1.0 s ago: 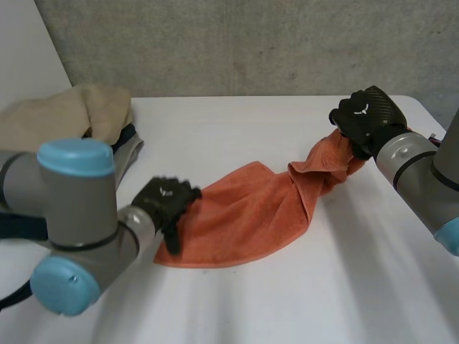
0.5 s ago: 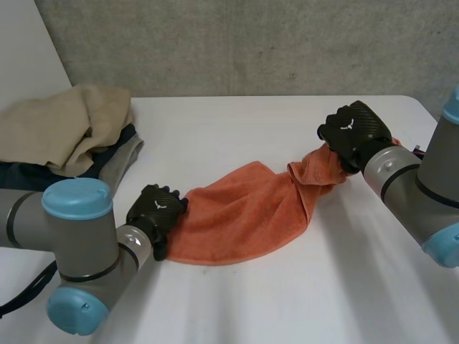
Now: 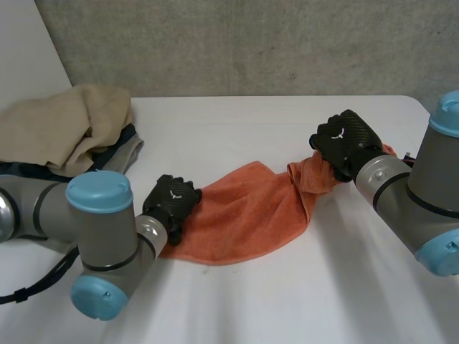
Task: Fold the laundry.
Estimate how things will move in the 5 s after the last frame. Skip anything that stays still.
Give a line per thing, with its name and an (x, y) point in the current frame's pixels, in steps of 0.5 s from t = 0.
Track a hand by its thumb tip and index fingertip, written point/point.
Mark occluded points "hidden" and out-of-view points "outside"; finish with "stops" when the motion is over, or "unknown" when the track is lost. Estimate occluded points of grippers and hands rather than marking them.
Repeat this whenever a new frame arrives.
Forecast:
orange towel: (265, 205) (255, 186) (255, 204) (255, 221) (244, 168) (216, 57) (237, 153) (234, 167) (237, 165) (240, 163) (235, 163)
left black-gloved robot hand: (174, 241)/(198, 196) (147, 174)/(157, 149) (133, 182)/(141, 159) (118, 189)/(125, 170) (94, 111)/(97, 91) outside (115, 190)/(122, 164) (118, 218)/(133, 183) (125, 226)/(146, 188) (115, 199)/(134, 167) (108, 193)/(119, 171)
right black-gloved robot hand: (340, 178)/(315, 145) (363, 153)/(336, 120) (349, 175)/(325, 142) (334, 197)/(314, 163) (346, 104)/(333, 76) outside (377, 152)/(362, 134) (375, 182)/(360, 164) (374, 186)/(358, 168) (372, 199)/(356, 174) (359, 204)/(335, 180)

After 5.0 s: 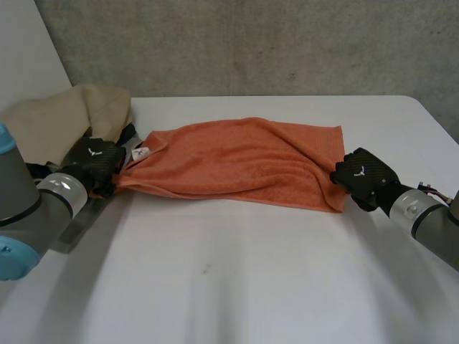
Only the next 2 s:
orange towel: (235, 163) (244, 144) (252, 117) (259, 93) (276, 195)
left black-gloved robot hand: (108, 193)/(119, 171) (95, 135)/(105, 114) (88, 85)/(96, 66) (103, 111)/(113, 91) (113, 244)/(136, 214)
right black-gloved robot hand: (359, 204)/(335, 180) (409, 135)/(392, 114) (447, 76)/(436, 57) (443, 93)/(434, 75) (458, 217)/(450, 206)

